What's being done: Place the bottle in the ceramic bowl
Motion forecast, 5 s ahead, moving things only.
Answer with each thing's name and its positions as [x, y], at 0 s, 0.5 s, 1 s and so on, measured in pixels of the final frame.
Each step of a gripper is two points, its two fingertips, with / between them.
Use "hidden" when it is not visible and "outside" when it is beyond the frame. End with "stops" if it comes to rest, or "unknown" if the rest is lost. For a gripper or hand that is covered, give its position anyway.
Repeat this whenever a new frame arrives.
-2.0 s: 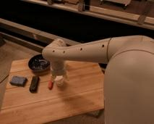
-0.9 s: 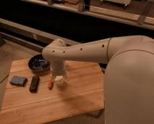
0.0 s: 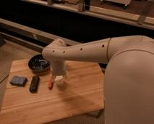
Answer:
robot's right gripper: [54, 82]/[69, 80] [54, 82]/[69, 80] [53, 72]/[68, 72] [52, 68]/[67, 67] [52, 66]/[67, 65] [53, 63]/[67, 62] [53, 60]/[67, 58] [54, 57]/[67, 55] [54, 56]/[67, 54] [56, 58]/[68, 56] [57, 61]/[64, 59]

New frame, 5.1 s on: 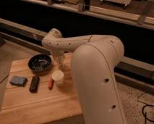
clear plastic bottle: [60, 61] [61, 60] [58, 55] [55, 49] [48, 54] [42, 58] [36, 62] [37, 61] [39, 61] [40, 60] [40, 60]
robot's right gripper: [58, 60]/[63, 59] [61, 59]/[62, 59] [60, 54]/[61, 54] [56, 51]/[57, 51] [48, 54]/[49, 53] [41, 57]/[42, 57] [36, 60]/[37, 60] [36, 59]/[37, 58] [38, 59]/[39, 58] [36, 60]/[43, 57] [34, 60]/[45, 56]

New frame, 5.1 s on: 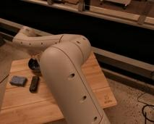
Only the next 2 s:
robot's right gripper: [34, 60]/[45, 56] [34, 60]/[45, 56] [34, 59]/[46, 55] [35, 57]/[47, 53] [34, 56]/[47, 52]

